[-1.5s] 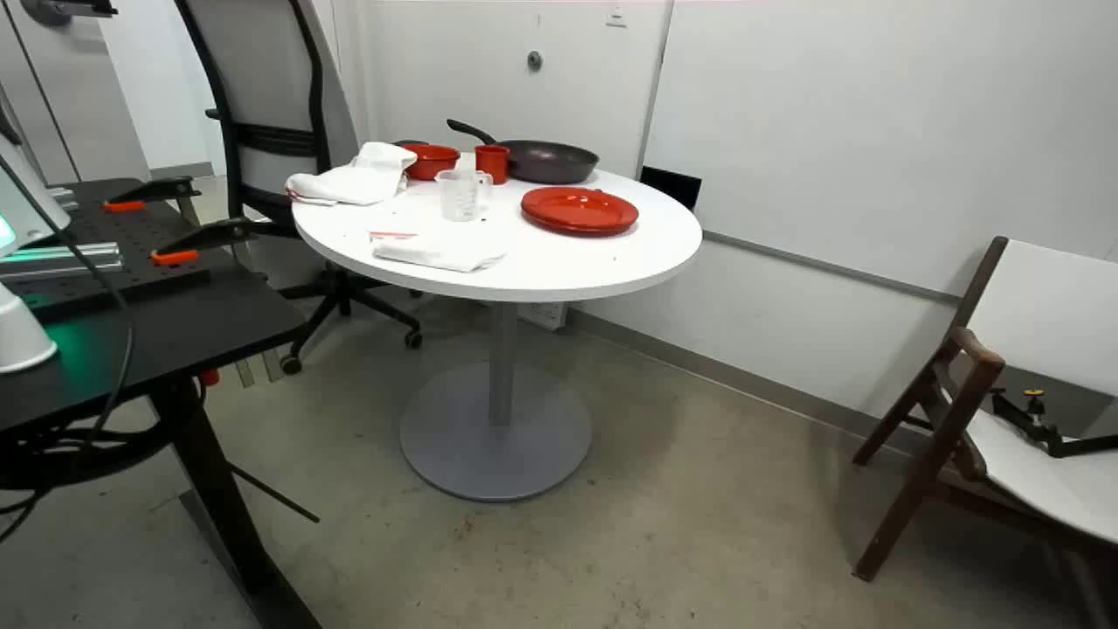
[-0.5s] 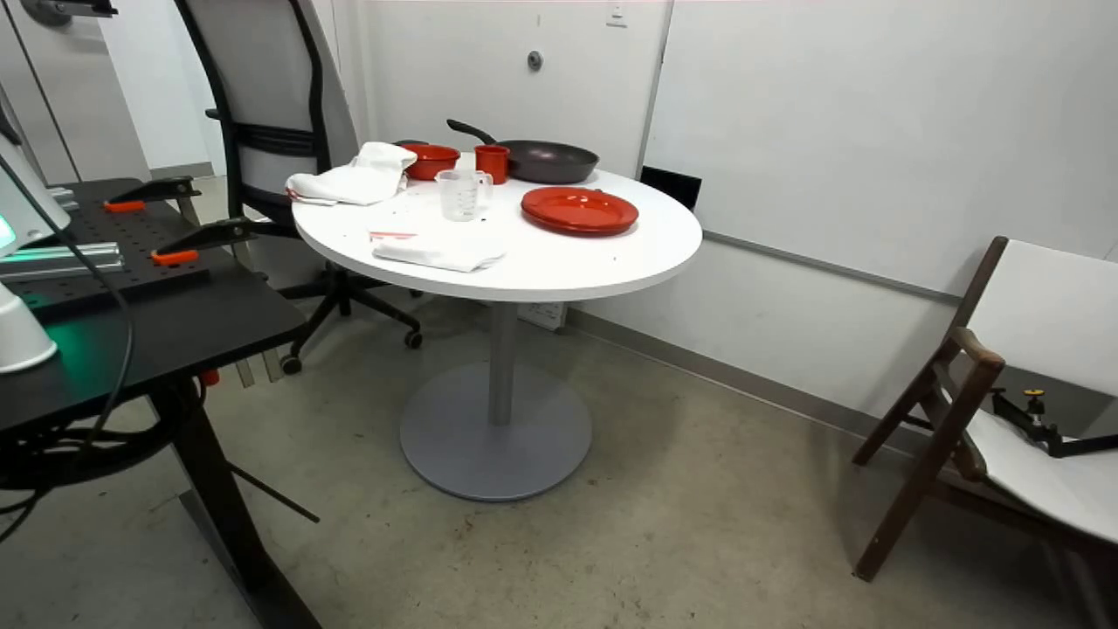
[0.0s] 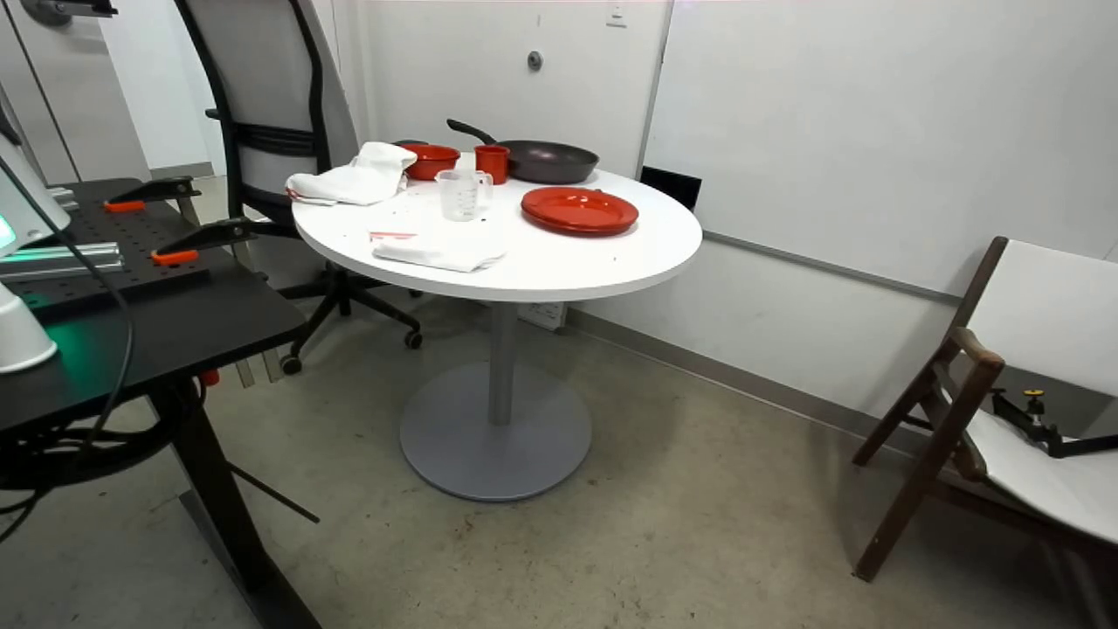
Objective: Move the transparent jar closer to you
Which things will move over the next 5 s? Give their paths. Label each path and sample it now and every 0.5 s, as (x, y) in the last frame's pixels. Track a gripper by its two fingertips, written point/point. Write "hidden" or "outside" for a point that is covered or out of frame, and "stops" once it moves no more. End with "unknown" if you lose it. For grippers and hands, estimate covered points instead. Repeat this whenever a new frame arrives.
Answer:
gripper: outside (317, 4)/outside (388, 30)/(360, 10) (441, 51)/(412, 33) (479, 78)/(447, 65) (496, 110)/(465, 97) (502, 134)/(472, 119) (501, 148)/(472, 132) (490, 157)/(463, 139) (494, 161)/(466, 143) (496, 169)/(468, 150)

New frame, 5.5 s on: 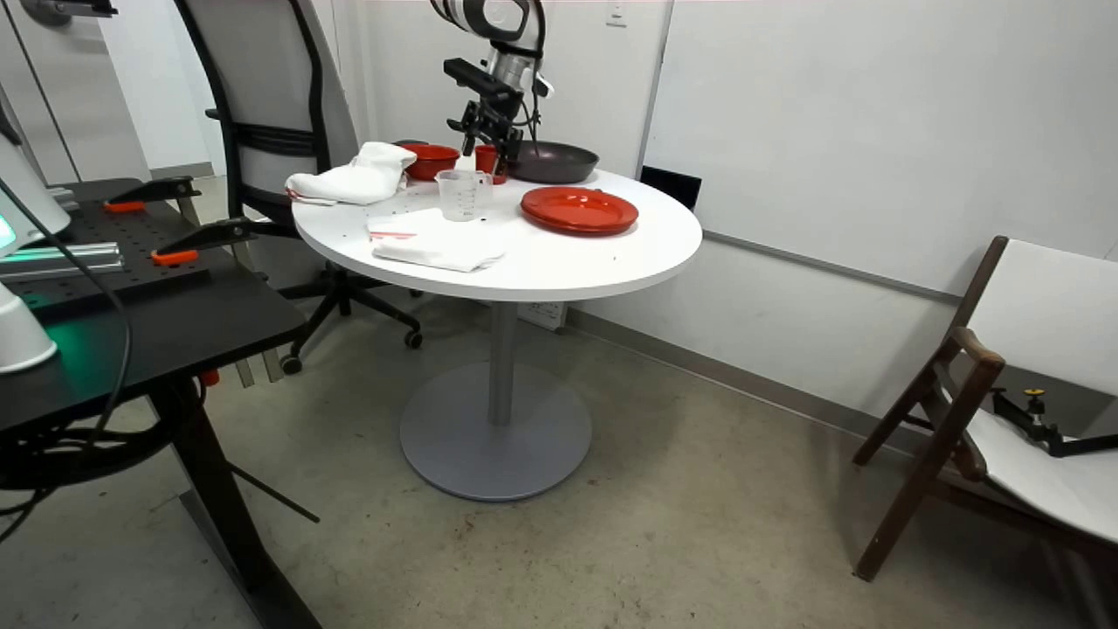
transparent plastic measuring cup: (461, 194) (461, 194) (461, 194) (461, 194) (461, 194) (458, 194) (472, 179) (494, 150) (492, 128) (470, 129) (447, 135)
gripper: (495, 179)/(468, 161) (497, 186)/(469, 167) (496, 189)/(469, 170) (496, 189)/(469, 170) (489, 191)/(469, 177) (481, 190)/(473, 185) (486, 183)/(478, 178) (518, 134)/(509, 129) (513, 109)/(504, 105) (489, 108)/(479, 103) (467, 116)/(457, 109)

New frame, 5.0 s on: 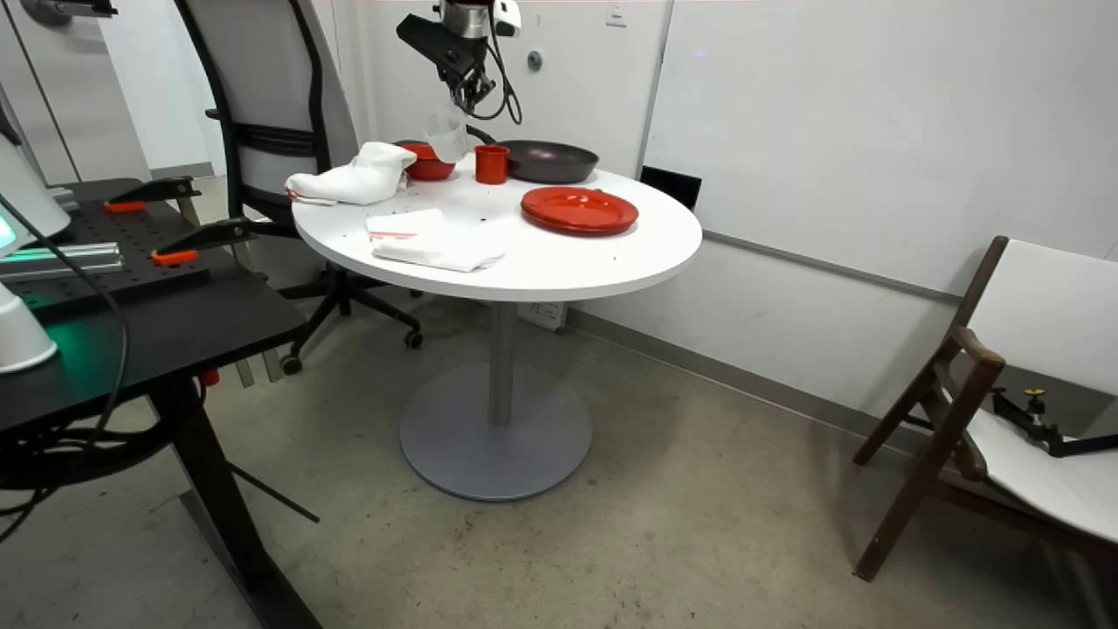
transparent plastic measuring cup: (447, 135) (432, 141) (395, 146) (362, 154) (344, 159) (339, 163) (336, 167) (357, 178) (371, 187) stops
gripper: (467, 116)/(457, 109) (453, 122)/(443, 115) (418, 129)/(408, 122) (383, 143)/(373, 135) (368, 148)/(358, 141) (362, 151)/(351, 144) (364, 159)/(353, 152) (384, 167)/(374, 162) (395, 177)/(385, 171) stops

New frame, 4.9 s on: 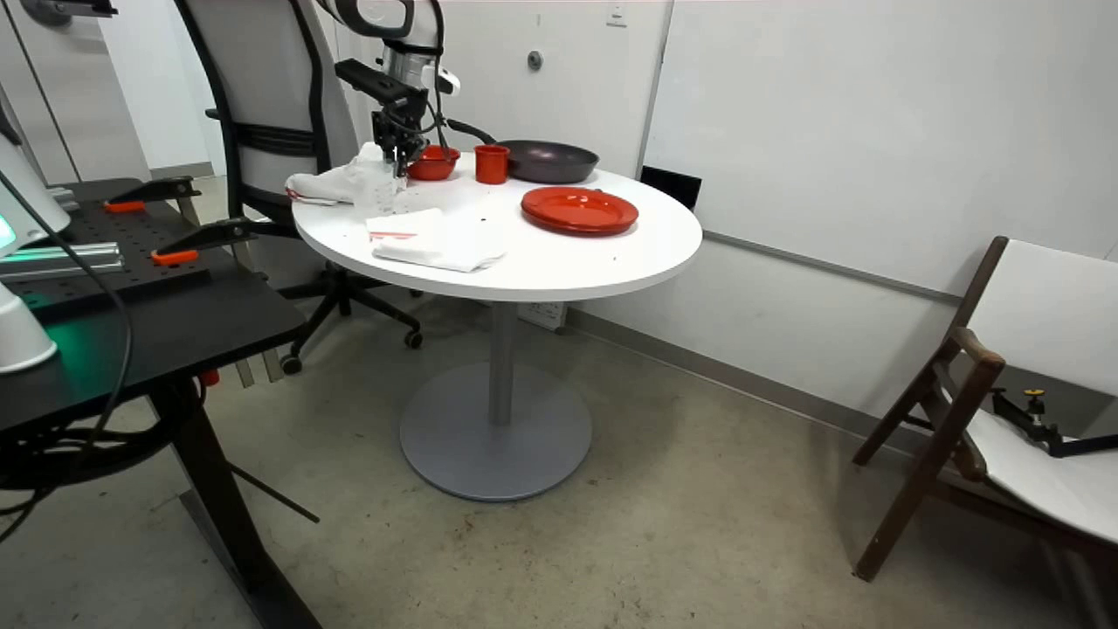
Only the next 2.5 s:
gripper: (398, 181)/(389, 176) (393, 183)/(384, 177) (388, 186)/(378, 180) (400, 187)/(374, 170) (415, 153)/(383, 134) (414, 99)/(380, 81)

